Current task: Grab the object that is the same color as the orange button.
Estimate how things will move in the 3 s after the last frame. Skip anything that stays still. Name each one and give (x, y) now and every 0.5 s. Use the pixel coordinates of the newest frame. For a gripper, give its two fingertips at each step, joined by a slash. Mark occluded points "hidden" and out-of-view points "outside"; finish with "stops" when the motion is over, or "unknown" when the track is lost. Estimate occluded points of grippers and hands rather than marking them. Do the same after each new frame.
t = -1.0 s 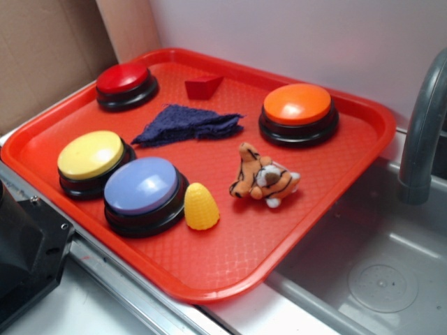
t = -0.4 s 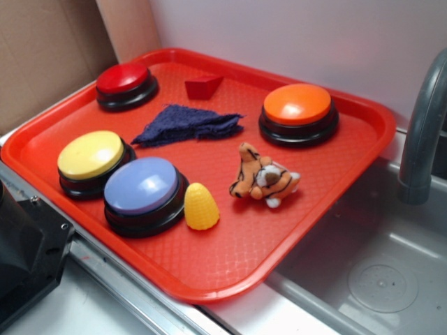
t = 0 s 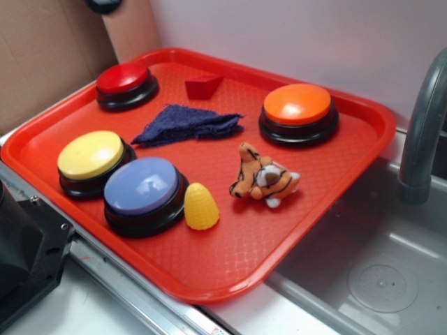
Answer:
orange plush tiger: (263, 178) (263, 178) (263, 178) (272, 183) (281, 188) (217, 116) (153, 43)
yellow toy corn: (201, 207) (201, 207) (201, 207) (201, 207) (201, 207) (198, 221) (195, 235)
black robot gripper: outside (213, 120)/(244, 92) (229, 140)/(257, 110) (245, 168)/(266, 142) (261, 197)/(276, 174) (201, 127)/(215, 105) (140, 57)/(154, 36)

